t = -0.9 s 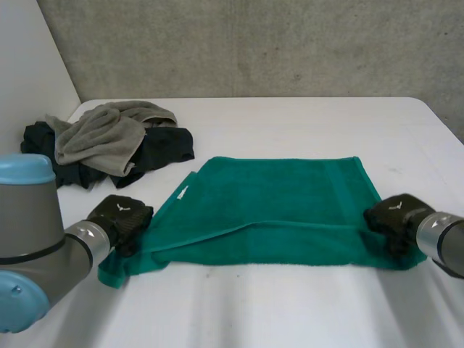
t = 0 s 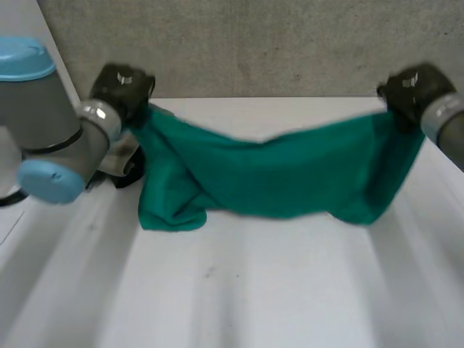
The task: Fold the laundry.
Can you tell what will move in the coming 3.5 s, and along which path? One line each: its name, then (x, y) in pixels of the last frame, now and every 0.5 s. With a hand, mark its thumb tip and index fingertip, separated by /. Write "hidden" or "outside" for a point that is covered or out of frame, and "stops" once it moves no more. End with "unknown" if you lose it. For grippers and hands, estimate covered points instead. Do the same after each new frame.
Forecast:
green towel: (273, 173) (262, 158) (260, 184) (283, 225) (282, 201) (270, 204) (270, 204) (307, 210)
left robot hand: (141, 123)/(147, 108) (153, 164)/(161, 145) (143, 244)/(156, 224) (144, 249)/(158, 228) (167, 186)/(175, 168) (156, 162)/(172, 105) (165, 202)/(181, 149) (161, 207)/(173, 138)
right robot hand: (401, 124)/(389, 107) (385, 150)/(373, 134) (406, 215)/(389, 198) (448, 228)/(430, 210) (388, 162)/(378, 148) (409, 144)/(397, 89) (411, 240)/(392, 193) outside

